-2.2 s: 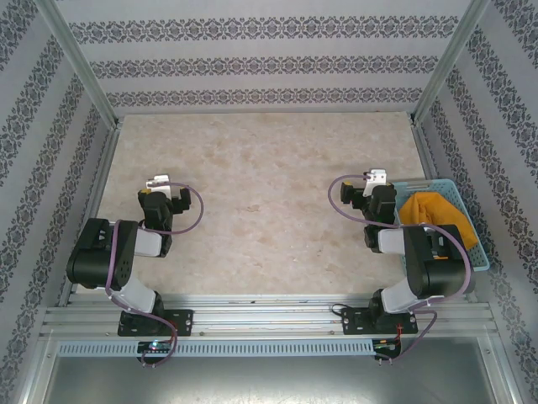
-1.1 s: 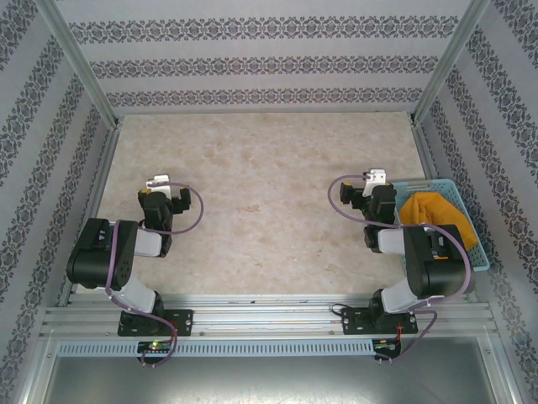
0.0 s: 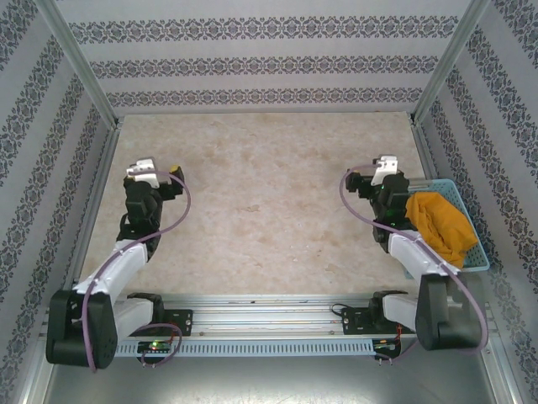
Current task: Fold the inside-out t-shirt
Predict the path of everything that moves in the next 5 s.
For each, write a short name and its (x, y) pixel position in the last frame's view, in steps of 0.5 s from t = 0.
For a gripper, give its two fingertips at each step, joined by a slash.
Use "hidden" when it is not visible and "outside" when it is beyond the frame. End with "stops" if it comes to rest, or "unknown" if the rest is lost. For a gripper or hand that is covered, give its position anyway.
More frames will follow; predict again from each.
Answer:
orange t-shirt: (436, 229) (436, 229) (436, 229) (436, 229) (437, 228) (438, 209) (412, 160) (369, 101) (261, 175) (267, 185) (273, 194)
robot's left gripper: (141, 172)/(173, 167) (143, 167)/(170, 155) (165, 183)/(189, 170) (166, 184)/(191, 171) (165, 183)/(189, 170) (164, 183)/(189, 170) (165, 185)/(189, 172) (166, 189)/(190, 175) (191, 196)/(215, 187) (209, 199)/(235, 192) (198, 185)/(217, 176)
robot's right gripper: (354, 169)/(385, 170) (394, 147)/(418, 164) (433, 202)/(454, 229) (417, 224)/(434, 248) (422, 234)/(423, 235) (439, 215)/(440, 216) (448, 154)/(449, 155) (367, 65)/(369, 65) (281, 159)/(293, 158) (300, 181)/(323, 186) (278, 161)/(298, 165)

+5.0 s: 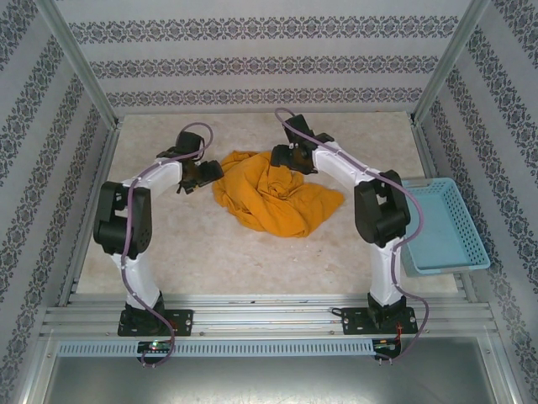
orange t-shirt: (273, 194) (273, 194) (277, 193) (268, 176) (262, 183) (263, 194) (264, 177) (265, 161) (251, 197) (246, 227) (248, 228)
robot's left gripper: (197, 185)/(217, 176) (212, 186)/(219, 182) (223, 181)/(224, 181) (178, 110)/(178, 110) (215, 230)/(223, 229) (217, 192)/(236, 189) (230, 192)/(235, 192) (195, 120)/(195, 120) (198, 148)/(198, 148) (196, 211)/(196, 211) (195, 207)/(195, 207)
robot's right gripper: (278, 161)/(298, 165) (282, 172)/(284, 173) (292, 148)/(293, 148) (314, 117)/(315, 116) (317, 213)/(318, 213) (319, 216)/(320, 216) (322, 213)/(323, 213) (337, 160)/(338, 160) (304, 199)/(307, 198) (288, 219)/(305, 214) (288, 200)/(301, 198)

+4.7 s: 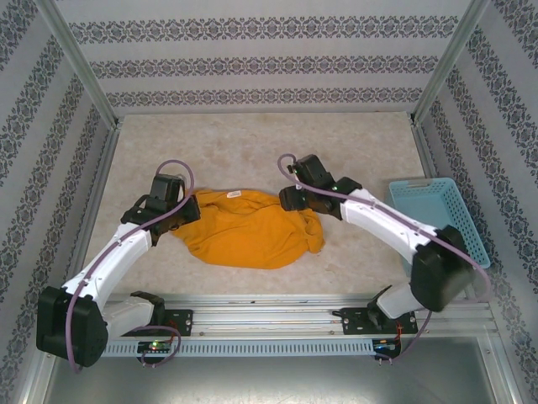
orange t-shirt: (248, 228) (248, 228) (245, 206) (233, 158) (166, 146) (137, 147) (229, 202) (237, 209) (247, 203) (256, 197) (264, 192)
robot's left gripper: (195, 208)/(195, 208) (194, 207)/(194, 207) (186, 181)/(186, 181) (127, 85)/(127, 85) (54, 57)/(54, 57) (67, 29)/(67, 29) (248, 108)/(248, 108) (287, 144)/(299, 145) (177, 170)/(201, 163) (153, 204)/(174, 192) (164, 204)/(181, 195)
robot's right gripper: (285, 199)/(302, 195) (286, 205)/(298, 203) (294, 190)/(294, 189) (296, 112)/(297, 111) (232, 111)/(232, 111) (214, 129)/(215, 129) (301, 200)/(302, 200) (327, 220)/(327, 220) (333, 218)/(334, 218) (344, 162)/(345, 162) (324, 146)/(344, 150)

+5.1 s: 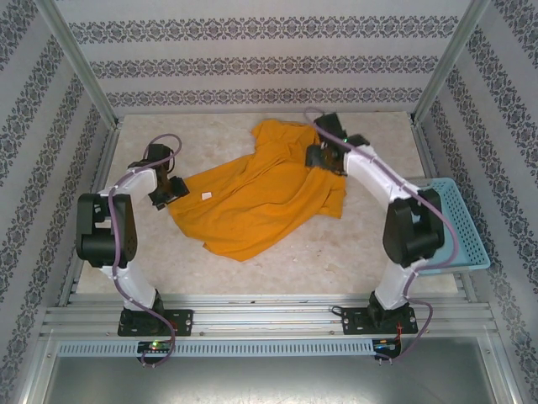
orange t-shirt: (264, 192) (264, 192) (266, 180) (275, 170) (280, 167) (282, 168) (285, 168) (287, 168) (290, 168) stops
robot's left gripper: (167, 203)/(182, 195) (178, 197)/(179, 196) (182, 222)/(182, 221) (196, 225)/(198, 224) (198, 217)/(205, 213) (200, 216)/(209, 212) (210, 229)/(218, 226) (240, 214)/(261, 219) (277, 208)/(301, 221) (282, 192)/(284, 193) (286, 178)/(286, 178)
robot's right gripper: (313, 159)/(335, 162) (273, 225)/(294, 223) (296, 185)/(314, 188) (299, 171)/(320, 170) (254, 236)/(272, 225) (265, 234)/(270, 230) (293, 227)/(294, 227) (314, 211)/(315, 211) (307, 196)/(308, 196) (321, 187)/(322, 187) (323, 183)/(332, 187)

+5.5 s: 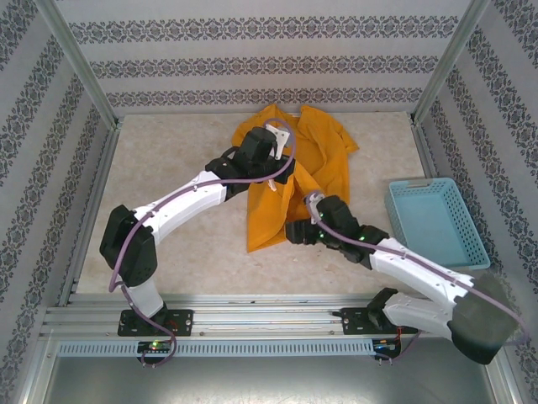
orange t-shirt: (293, 167) (294, 167) (297, 165) (298, 163) (298, 162) (294, 162) (289, 163) (271, 187) (262, 204) (257, 210) (245, 213)
robot's left gripper: (292, 163)/(292, 163) (295, 160)/(295, 161) (291, 148)/(292, 148) (279, 138)/(279, 138) (281, 132)/(281, 132) (296, 135)/(296, 135) (273, 122)/(274, 122) (217, 114)/(217, 114) (208, 158)/(208, 158) (196, 183)/(196, 183) (172, 194)/(173, 194)
robot's right gripper: (288, 227)/(304, 223) (281, 229)/(298, 224) (280, 196)/(299, 193) (280, 173)/(299, 171) (280, 169)/(300, 168) (272, 166)/(292, 165) (285, 173)/(285, 173) (271, 201)/(271, 201) (262, 205)/(262, 204) (264, 193)/(265, 192) (294, 193)/(294, 193)

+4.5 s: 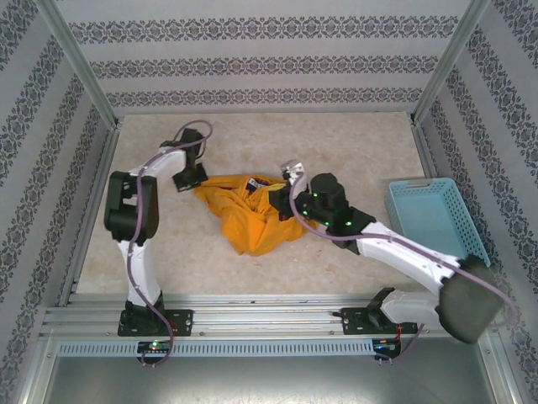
orange t-shirt: (256, 210) (244, 213) (244, 216) (246, 217) (242, 213) (238, 211) (238, 215) (235, 217) (232, 218) (235, 219) (239, 219)
robot's left gripper: (193, 186)/(193, 186) (174, 195)/(175, 194) (246, 194)/(267, 196) (254, 210)/(269, 212) (237, 189)/(237, 189) (228, 186)/(228, 186) (230, 190)/(231, 190) (219, 181)/(219, 181) (202, 173)/(203, 173) (227, 182)/(227, 182) (215, 185)/(225, 182)
robot's right gripper: (266, 190)/(267, 190) (294, 197)/(294, 197) (284, 214)/(285, 214) (285, 210)/(286, 210) (298, 206)/(299, 206) (298, 219)/(310, 216) (256, 205)/(272, 198) (267, 211)/(267, 211) (291, 207)/(292, 207) (275, 193)/(292, 187) (257, 200)/(258, 199)

